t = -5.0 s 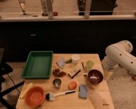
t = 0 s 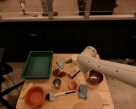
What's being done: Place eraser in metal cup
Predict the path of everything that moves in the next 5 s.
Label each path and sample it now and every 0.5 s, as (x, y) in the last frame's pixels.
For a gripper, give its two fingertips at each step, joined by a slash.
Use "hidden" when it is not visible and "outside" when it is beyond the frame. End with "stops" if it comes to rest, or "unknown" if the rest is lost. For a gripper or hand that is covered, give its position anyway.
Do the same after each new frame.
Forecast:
white and black eraser: (74, 73) (75, 74) (75, 74) (76, 74) (77, 75) (77, 75) (78, 75) (78, 75) (79, 76) (80, 76) (80, 76)
robot's right gripper: (86, 78)/(77, 66) (82, 77)/(74, 66) (79, 77)/(71, 66) (78, 79)/(70, 68) (78, 80)/(69, 70) (78, 81)/(69, 72) (78, 82)/(69, 73) (79, 83)/(70, 74) (79, 83)/(71, 75) (79, 83)/(71, 76) (77, 81)/(74, 79)

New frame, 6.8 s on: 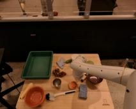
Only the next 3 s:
robot's right gripper: (76, 81)/(76, 81) (77, 83)/(75, 79) (80, 84)/(73, 73) (80, 82)/(74, 70) (79, 81)/(76, 69) (80, 82)/(78, 69) (81, 81)/(80, 69)

